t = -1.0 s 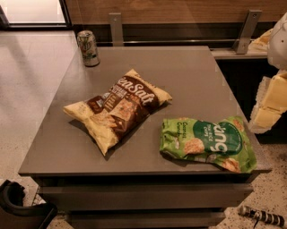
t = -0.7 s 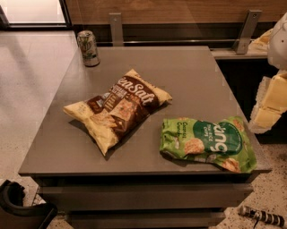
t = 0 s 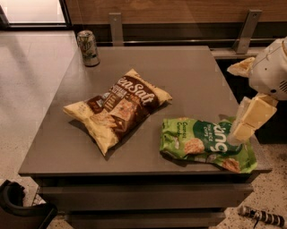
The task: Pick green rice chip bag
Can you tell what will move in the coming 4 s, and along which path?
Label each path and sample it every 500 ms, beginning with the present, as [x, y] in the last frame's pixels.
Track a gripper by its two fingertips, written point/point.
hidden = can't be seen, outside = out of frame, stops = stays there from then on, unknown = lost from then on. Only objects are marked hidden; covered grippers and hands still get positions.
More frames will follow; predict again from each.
green rice chip bag: [208, 143] [208, 143] [208, 143] [207, 144] [206, 145] [205, 145] [202, 144] [209, 119] [217, 95]
robot gripper: [232, 142]/[227, 70] [205, 161]/[203, 92] [187, 178]/[187, 109] [183, 170]/[184, 114] [179, 162]/[181, 120] [175, 156]/[178, 123] [173, 155]/[176, 121] [181, 131]/[184, 95] [188, 106]/[193, 69]

